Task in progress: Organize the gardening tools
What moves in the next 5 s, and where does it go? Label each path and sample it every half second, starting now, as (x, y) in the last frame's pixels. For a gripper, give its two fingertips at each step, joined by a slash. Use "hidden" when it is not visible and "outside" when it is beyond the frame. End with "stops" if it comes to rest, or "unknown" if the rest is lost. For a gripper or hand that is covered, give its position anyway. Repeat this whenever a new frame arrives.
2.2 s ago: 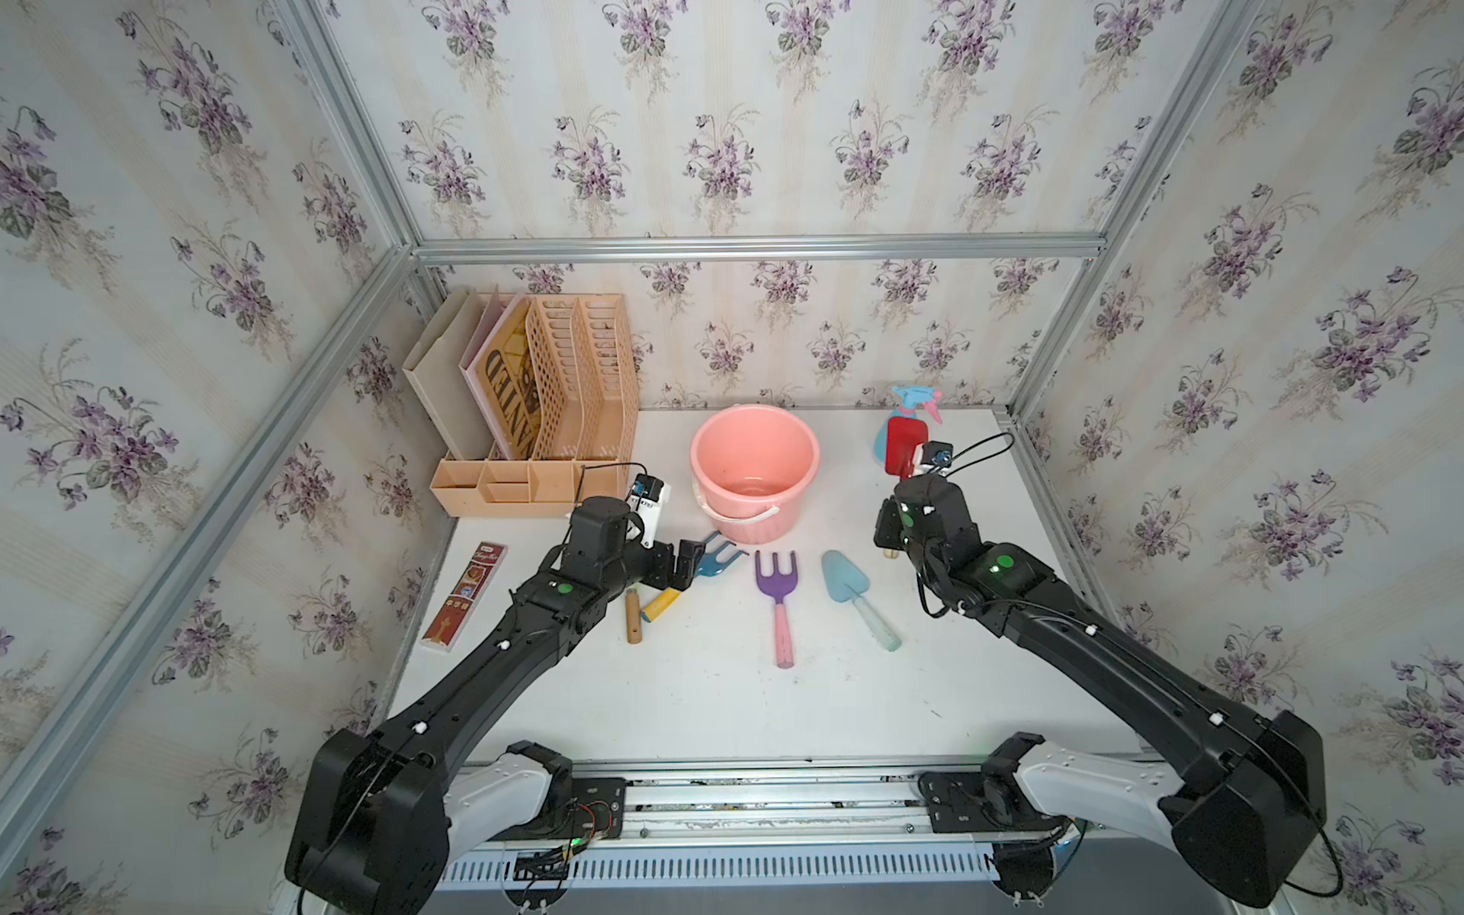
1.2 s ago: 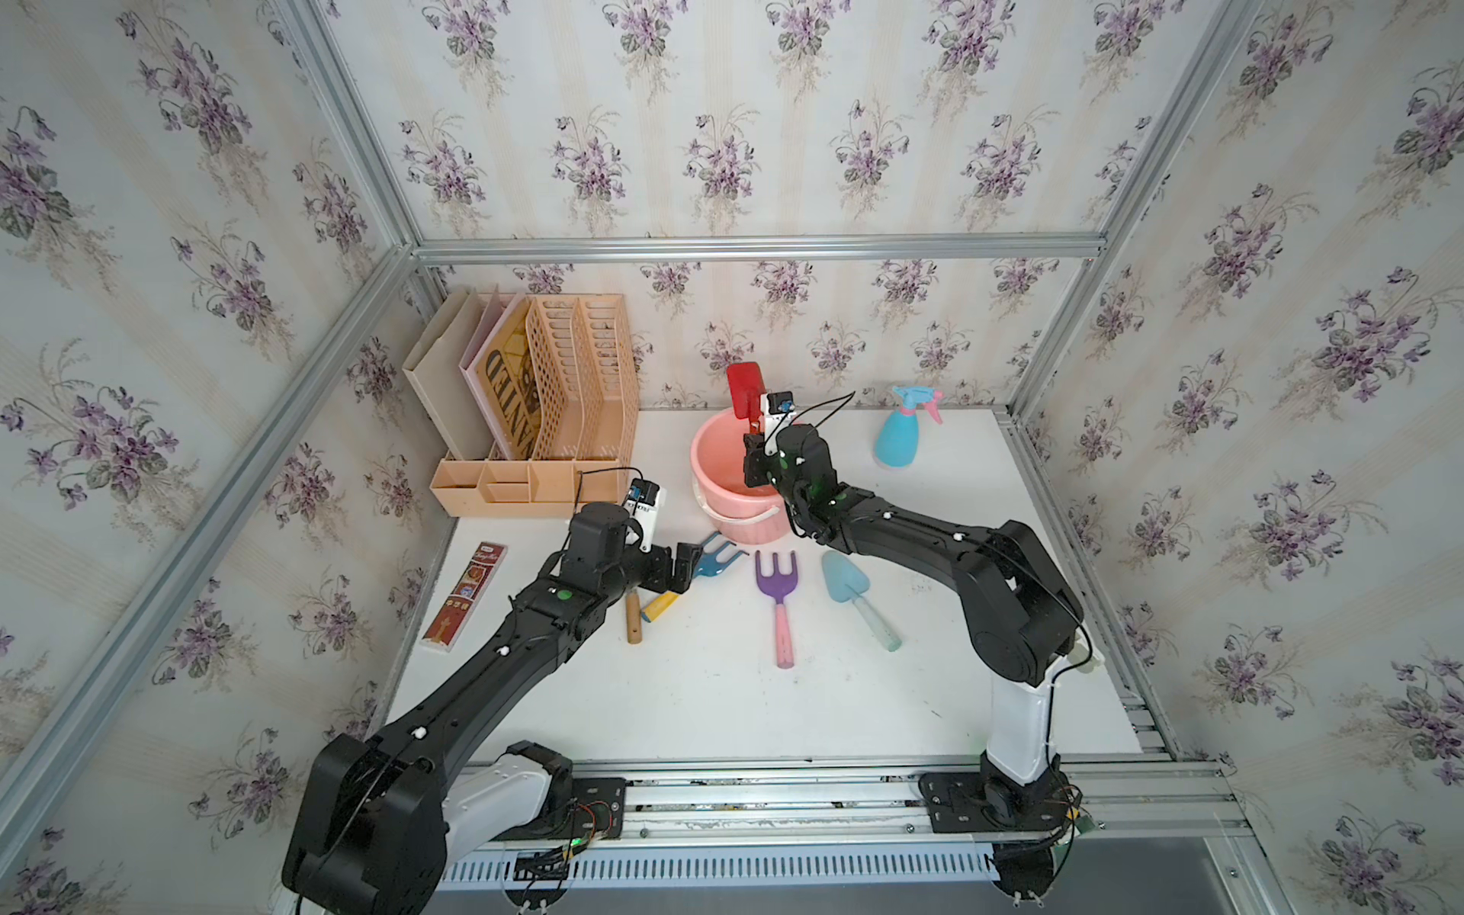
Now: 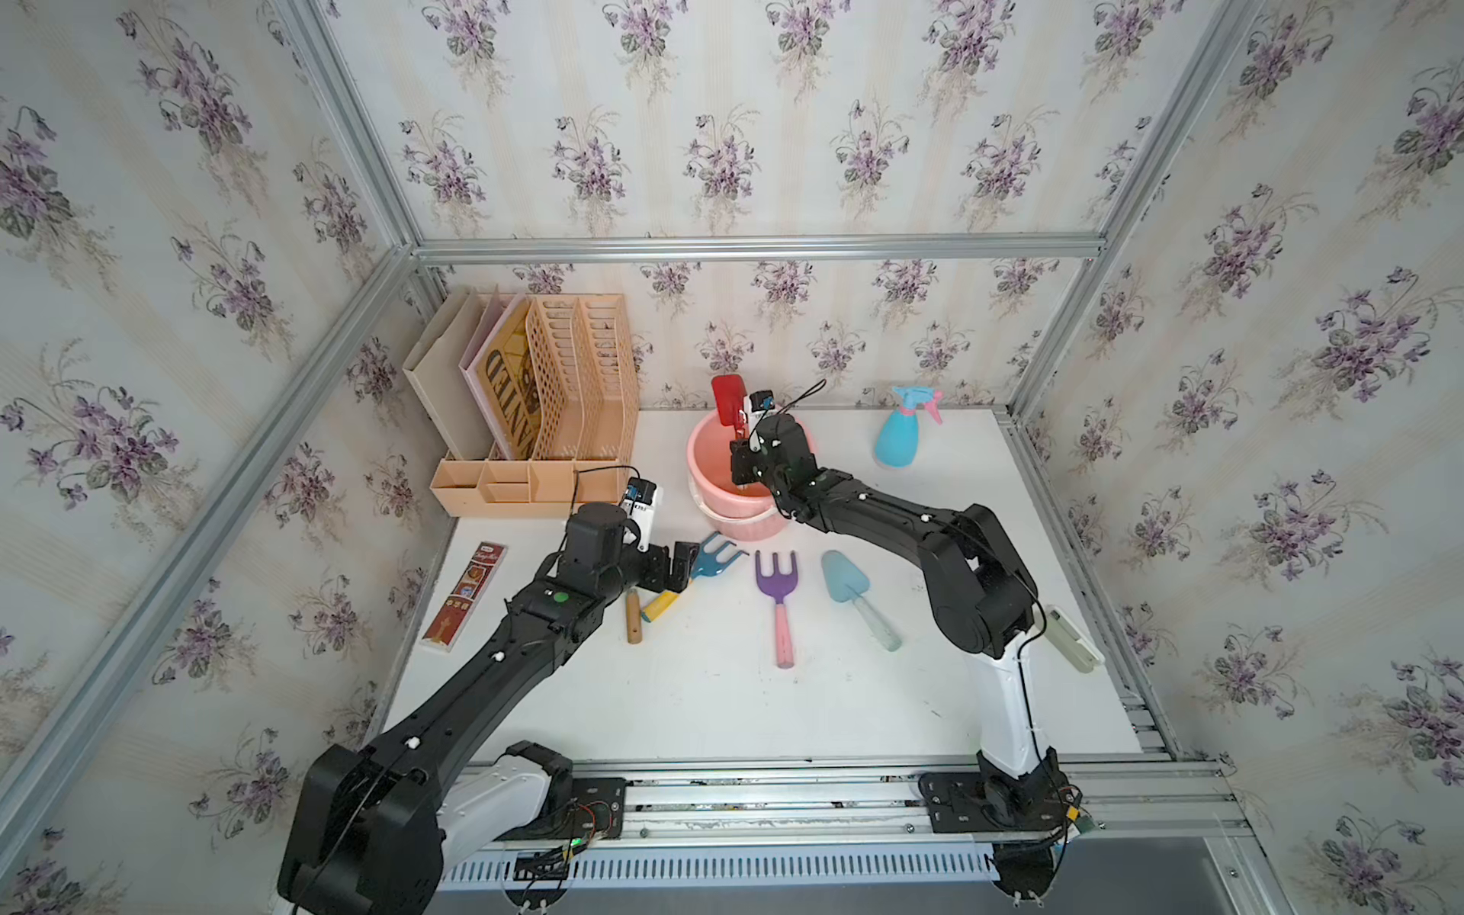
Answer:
red shovel: (734, 428) (744, 455) (756, 479) stops
light blue trowel: (860, 599) (860, 599) (860, 599) (860, 599) (860, 599) (860, 600) (858, 601) (859, 577) (838, 457) (773, 408) (745, 422)
robot's left gripper: (645, 533)/(697, 548) (645, 531)/(697, 546) (645, 532)/(698, 547) (647, 534)/(699, 549) (649, 544)/(700, 559) (654, 554)/(705, 571) stops
robot's right gripper: (732, 444)/(742, 443) (725, 436)/(744, 433) (729, 419)/(760, 415) (769, 424)/(807, 421) (829, 517)/(867, 518) (852, 599)/(884, 598) (850, 614)/(872, 612) (860, 595)/(871, 595) (833, 465)/(845, 466) (752, 401)/(763, 400) (737, 429)/(748, 428)

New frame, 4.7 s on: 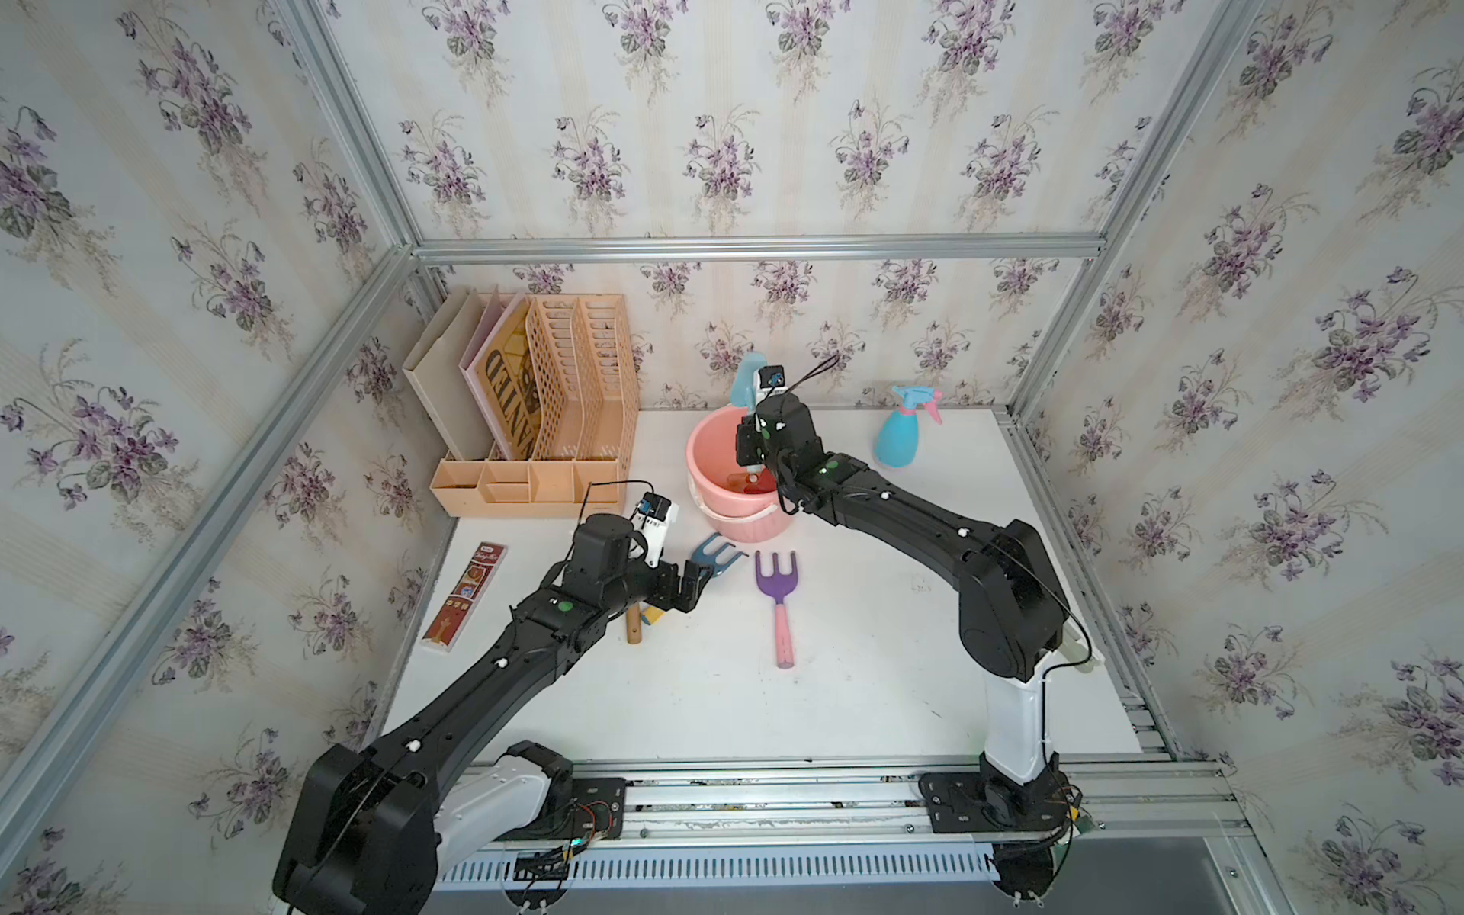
light blue trowel: (750, 414) (741, 428) (744, 434) (745, 452) (747, 461) (750, 460) (753, 457) stops
robot's left gripper: (664, 551)/(712, 569) (661, 550)/(710, 568) (660, 550)/(710, 569) (660, 551)/(709, 569) (644, 546)/(697, 561) (665, 557)/(708, 581) (675, 570)/(701, 588) (678, 576)/(699, 592) (686, 573)/(706, 588) (694, 580)/(700, 585) (685, 571)/(692, 575)
robot's right gripper: (744, 419)/(755, 418) (737, 436)/(747, 435) (739, 441)/(749, 441) (735, 442)/(761, 441) (737, 412)/(775, 412) (759, 410)/(799, 409) (809, 445)/(844, 447) (843, 424)/(874, 425) (856, 418)/(888, 417) (865, 420)/(897, 419) (858, 432)/(891, 431)

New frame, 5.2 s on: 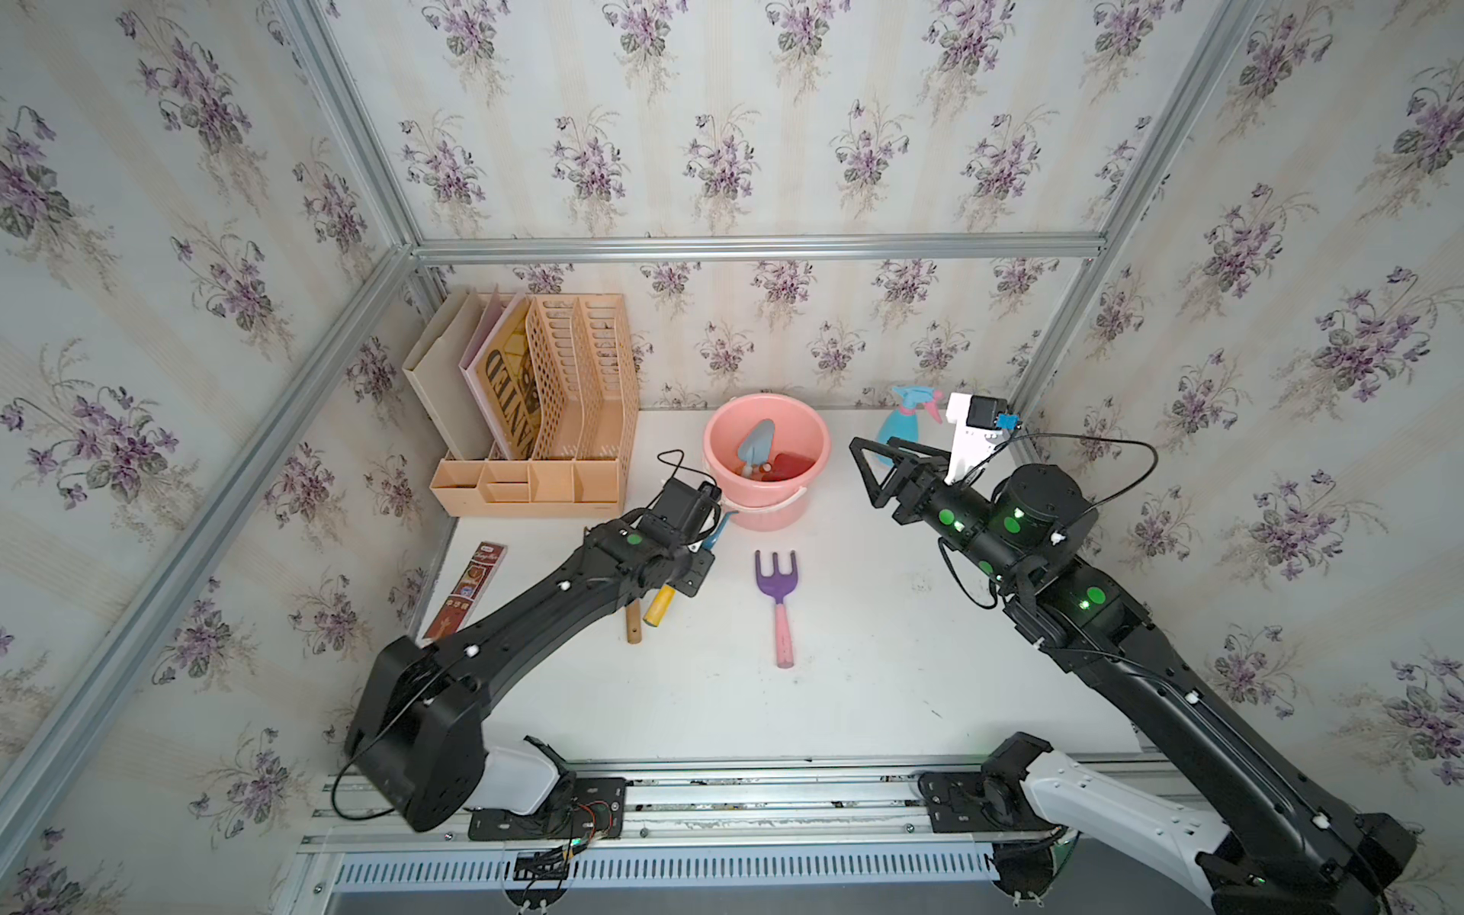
blue rake with yellow handle: (686, 567) (711, 455) (753, 380) (768, 377) (775, 412) (774, 422) (770, 431) (762, 446) stops
robot's left gripper: (683, 556)/(691, 561) (703, 454)/(713, 459) (748, 387)/(757, 391) (776, 377)/(784, 381) (775, 411)/(783, 414) (774, 423)/(782, 426) (773, 432)/(781, 436) (766, 428)/(788, 437) (753, 395)/(796, 418) (654, 494)/(707, 507) (625, 598)/(674, 605)
robot's right gripper: (854, 441)/(888, 441) (872, 438)/(899, 445) (873, 436)/(896, 444) (878, 434)/(901, 443) (877, 436)/(901, 444) (877, 436)/(901, 445) (878, 435)/(901, 446) (880, 434)/(903, 444) (862, 442)/(886, 452) (844, 465)/(869, 474) (843, 469)/(866, 477)

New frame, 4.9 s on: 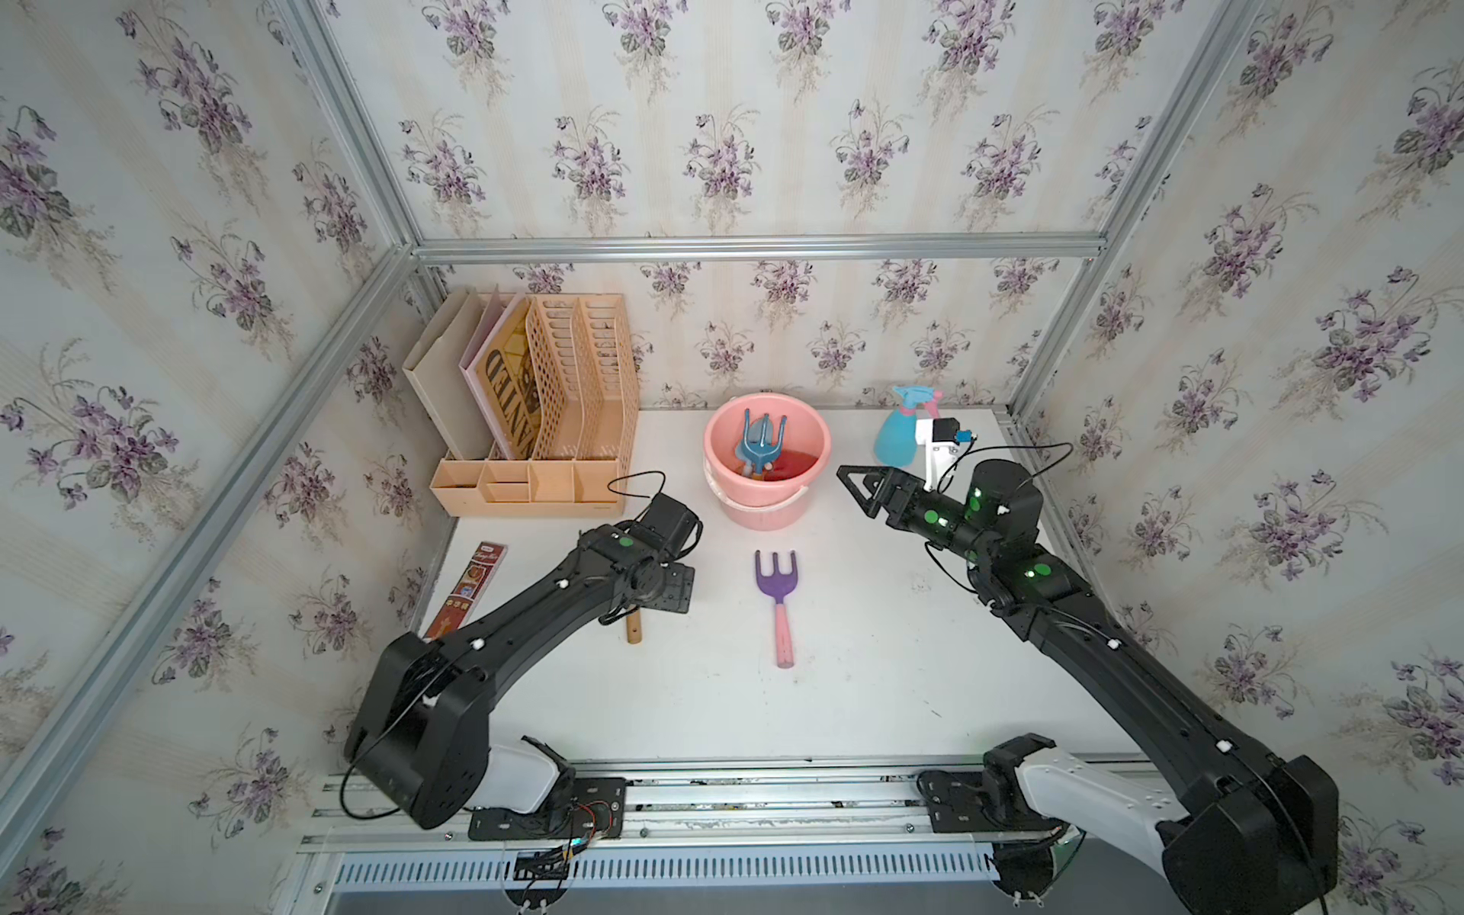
green trowel with wooden handle: (631, 592) (631, 592) (631, 592) (645, 550) (677, 460) (744, 408) (787, 399) (797, 414) (796, 419) (795, 428) (789, 445)
robot's left gripper: (626, 585)/(677, 593) (614, 605)/(656, 604) (625, 601)/(642, 599) (635, 576)/(648, 574) (667, 473)/(681, 474) (743, 381)/(755, 385) (792, 409)/(804, 414) (795, 423)/(806, 428) (792, 424)/(803, 428) (789, 429)/(804, 435) (778, 434)/(808, 446)

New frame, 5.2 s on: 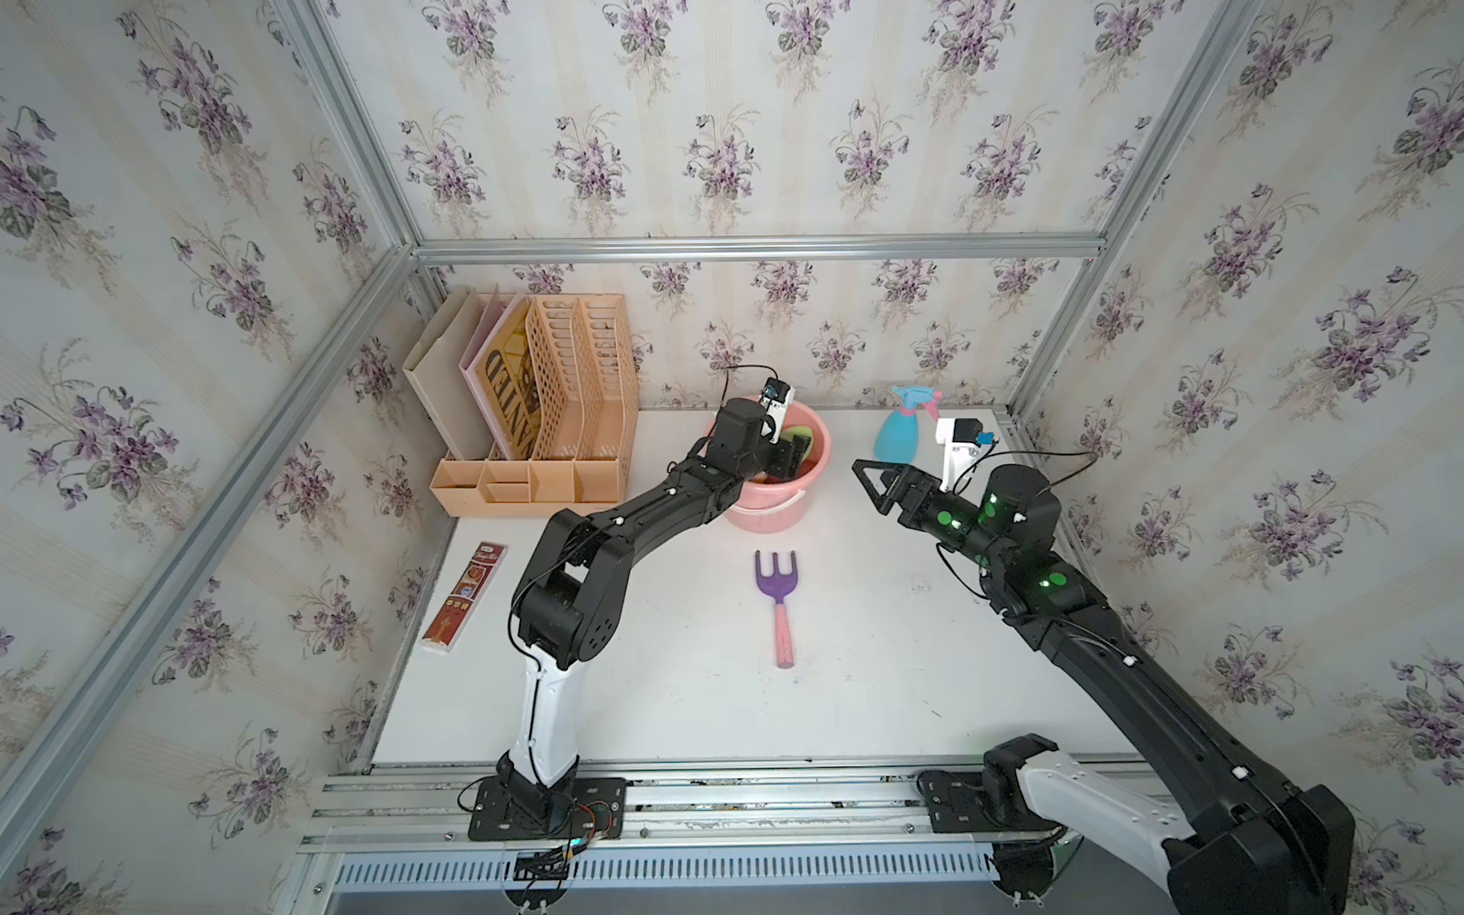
purple fork with pink handle: (780, 606) (780, 606) (780, 606) (780, 606) (781, 607) (786, 610) (793, 554) (799, 477) (797, 419) (782, 409) (773, 421)
robot's left gripper: (774, 425)/(809, 439) (765, 397)/(809, 415) (717, 432)/(766, 450) (682, 485)/(725, 498) (681, 503)/(718, 515) stops
robot's right gripper: (856, 464)/(882, 474) (843, 472)/(870, 484) (774, 560)/(808, 560) (768, 611)/(800, 609) (770, 613)/(791, 610) (778, 608)/(784, 608) (792, 583)/(802, 582) (783, 500)/(793, 498) (783, 412)/(793, 412) (777, 417)/(787, 417) (771, 422)/(780, 422)

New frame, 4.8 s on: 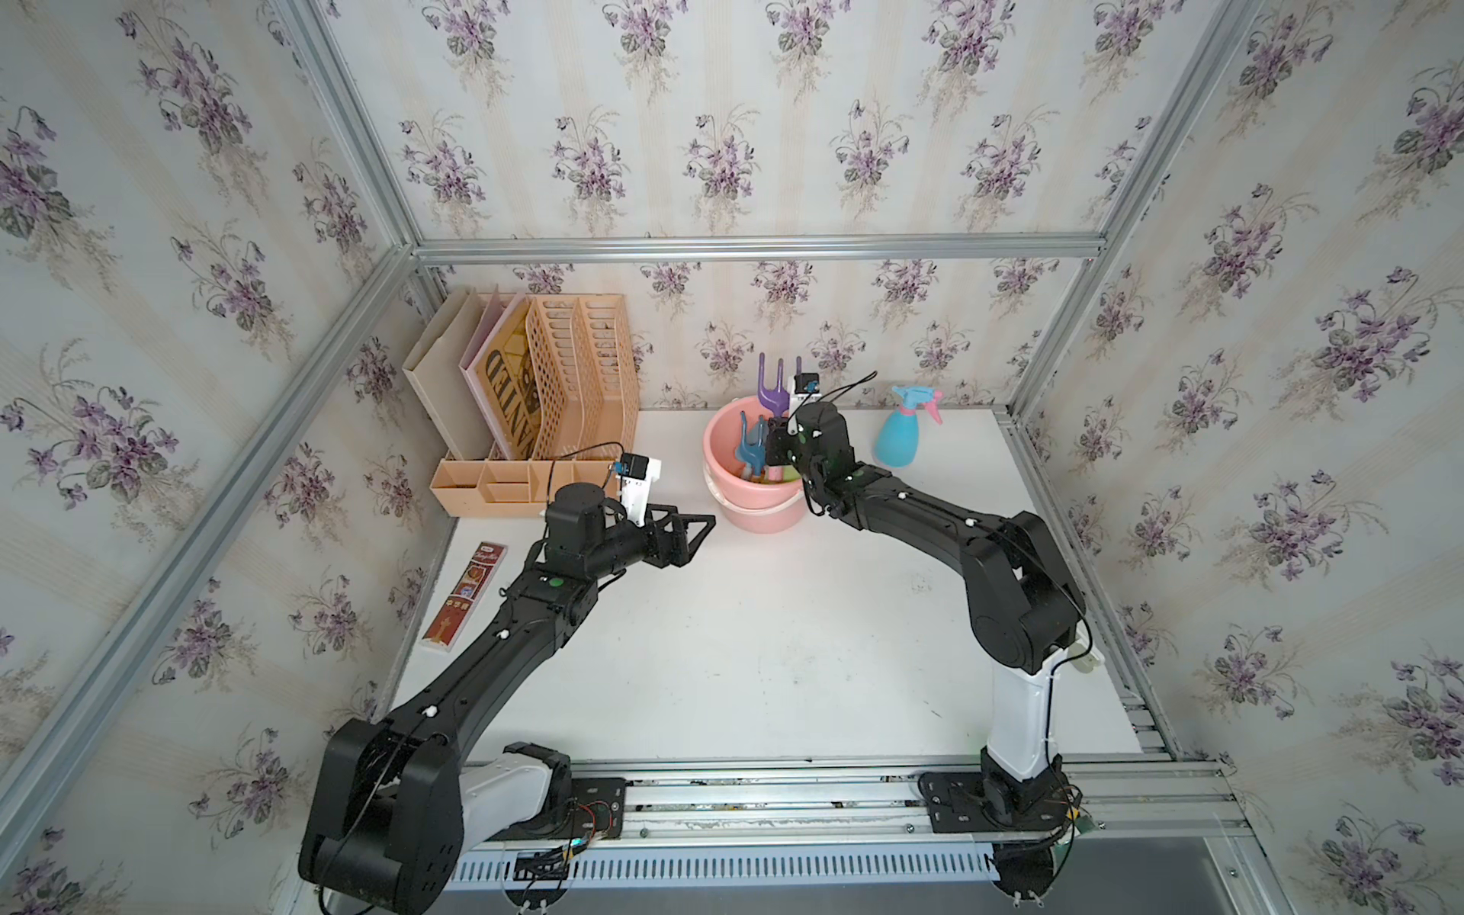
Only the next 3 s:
robot's left gripper: (677, 510)/(713, 520) (677, 511)/(713, 521) (675, 511)/(712, 520) (621, 523)/(673, 532) (580, 533)/(636, 544) (568, 532)/(622, 542) (557, 522)/(614, 527)
robot's right gripper: (772, 420)/(781, 420) (767, 423)/(785, 423) (771, 421)/(800, 420) (832, 462)/(886, 460) (916, 535)/(976, 539) (926, 526)/(987, 531) (934, 536)/(994, 542)

